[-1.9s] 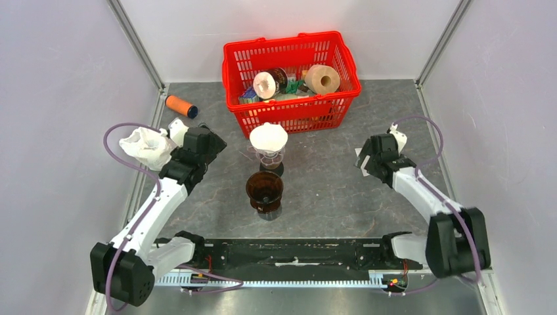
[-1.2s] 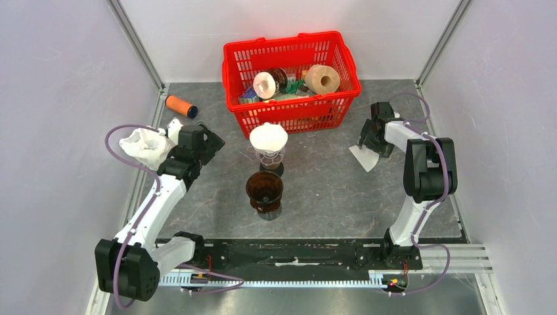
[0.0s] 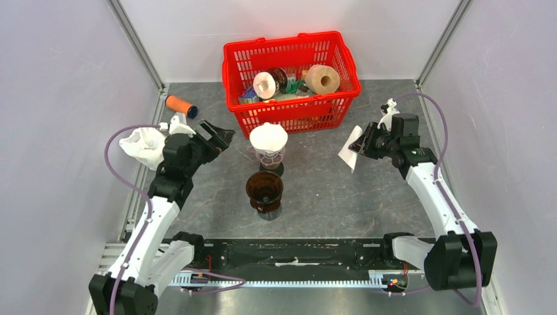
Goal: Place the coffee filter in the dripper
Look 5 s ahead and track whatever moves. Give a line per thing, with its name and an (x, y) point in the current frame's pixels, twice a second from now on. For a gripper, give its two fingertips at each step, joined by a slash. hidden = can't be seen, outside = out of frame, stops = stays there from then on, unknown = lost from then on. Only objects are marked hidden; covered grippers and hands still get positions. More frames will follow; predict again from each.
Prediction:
white paper coffee filter: (351, 149) (337, 144) (336, 143) (337, 143) (340, 145) (340, 148) (341, 149) (342, 148) (342, 147) (341, 145) (340, 153)
robot's left gripper: (217, 143)/(232, 131) (252, 127)/(264, 124) (310, 149)/(320, 152) (326, 157)/(332, 159) (331, 156)/(335, 158) (329, 156)/(334, 157) (332, 156)/(336, 157) (335, 155)/(338, 156) (337, 153)/(339, 154) stops
robot's right gripper: (351, 146)/(355, 148) (339, 143)/(342, 142) (338, 141)/(340, 140) (337, 140)/(340, 140) (336, 143)/(338, 142) (336, 146)/(338, 146) (336, 147)/(339, 147) (336, 145)/(339, 145) (335, 143)/(337, 143) (334, 141)/(337, 142) (332, 140)/(343, 142)

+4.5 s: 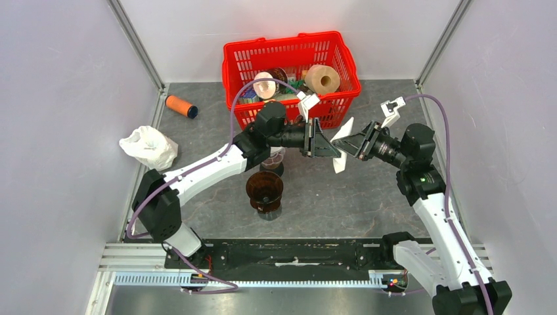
white paper coffee filter: (341, 145) (340, 153) (340, 160) (335, 170) (332, 177) (330, 182) (330, 178) stops
robot's left gripper: (339, 154)/(341, 155) (340, 155)/(340, 155) (331, 165)/(331, 165) (321, 176)/(321, 176) (317, 183)/(317, 183) (320, 172)/(317, 188) (327, 180)/(327, 180) stops
robot's right gripper: (334, 141)/(337, 142) (332, 140)/(343, 142) (345, 148)/(362, 144) (346, 169)/(362, 158) (338, 179)/(346, 164) (338, 173)/(338, 173) (336, 166)/(336, 166) (347, 172)/(364, 156) (350, 164)/(371, 155) (346, 173)/(364, 160) (346, 175)/(364, 160)

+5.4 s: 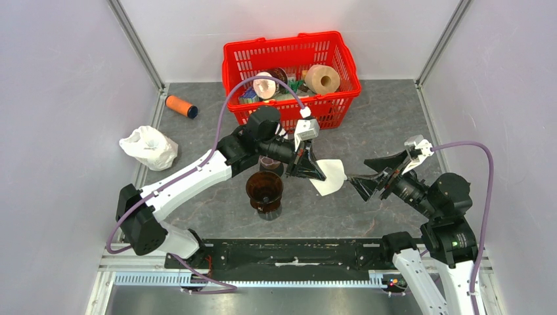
white paper coffee filter: (327, 177) (328, 177) (328, 177) (330, 176) (331, 176) (333, 175) (335, 172) (342, 164) (353, 158) stops
robot's left gripper: (326, 178)/(326, 178) (326, 178)/(326, 178) (326, 179)/(326, 179) (327, 179)/(327, 179) (328, 178)/(328, 178) (330, 178)/(330, 178) (332, 175)/(332, 175) (326, 151)/(334, 166) (325, 149)/(342, 162) (334, 153)/(352, 166) (335, 153)/(353, 166)
robot's right gripper: (347, 174)/(364, 160) (348, 174)/(365, 159) (343, 173)/(360, 158) (334, 173)/(344, 160) (331, 167)/(336, 156) (330, 164)/(332, 156) (334, 165)/(334, 165) (345, 145)/(345, 145) (358, 155)/(358, 155) stops

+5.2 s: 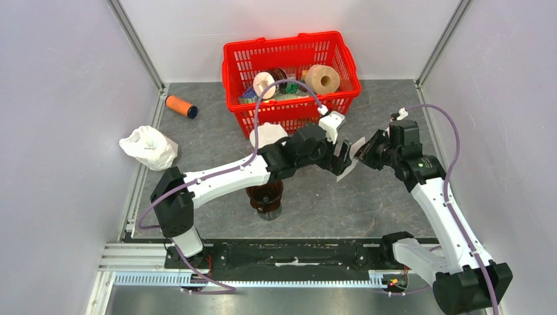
white paper coffee filter: (350, 159) (347, 160) (346, 158) (349, 158) (347, 159) (339, 158) (330, 154) (301, 161) (271, 168) (267, 179) (269, 184)
robot's left gripper: (331, 149)/(351, 162) (331, 147)/(350, 158) (342, 155)/(343, 155) (338, 151)/(338, 151) (338, 153)/(338, 153) (334, 150)/(334, 150) (328, 146)/(328, 146) (295, 134)/(295, 134) (260, 161)/(260, 161) (260, 178)/(260, 178) (259, 183)/(259, 183)
robot's right gripper: (353, 154)/(353, 154) (350, 155)/(350, 155) (351, 158)/(351, 158) (357, 165)/(357, 165) (356, 167)/(356, 167) (337, 159)/(352, 163) (360, 146)/(381, 153) (359, 157)/(383, 165) (357, 158)/(380, 166) stops

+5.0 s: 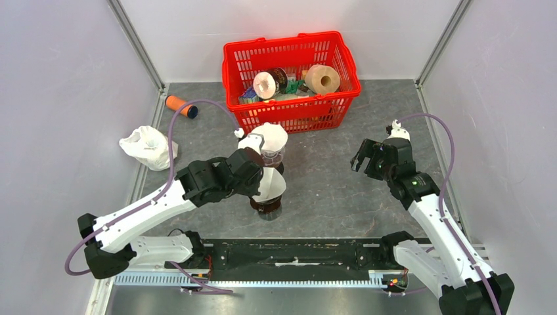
robot's left gripper: (259, 183)/(259, 183) (257, 182)/(265, 183) (247, 174)/(266, 178) (253, 158)/(272, 164) (271, 170)/(283, 175) (262, 176)/(263, 177) (268, 184)/(268, 184) (269, 189)/(269, 189) (269, 192)/(269, 193) stops

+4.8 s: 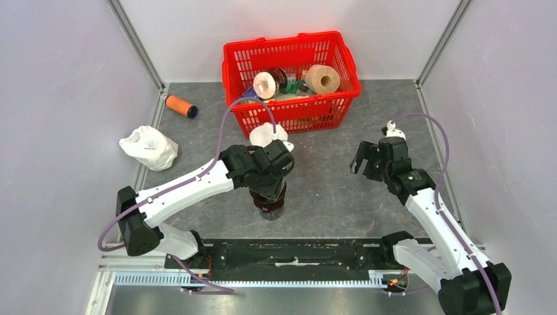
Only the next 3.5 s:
robot's left gripper: (266, 190)/(275, 194) (269, 194)/(272, 195) (266, 192)/(275, 196) (267, 192)/(274, 196) (266, 184)/(275, 188) (256, 167)/(276, 174) (204, 139)/(229, 129) (198, 146)/(216, 131)
robot's right gripper: (352, 164)/(376, 170) (352, 164)/(376, 171) (352, 165)/(376, 171) (352, 165)/(376, 171) (352, 164)/(376, 171) (353, 164)/(377, 170) (360, 157)/(384, 165) (363, 154)/(386, 162)

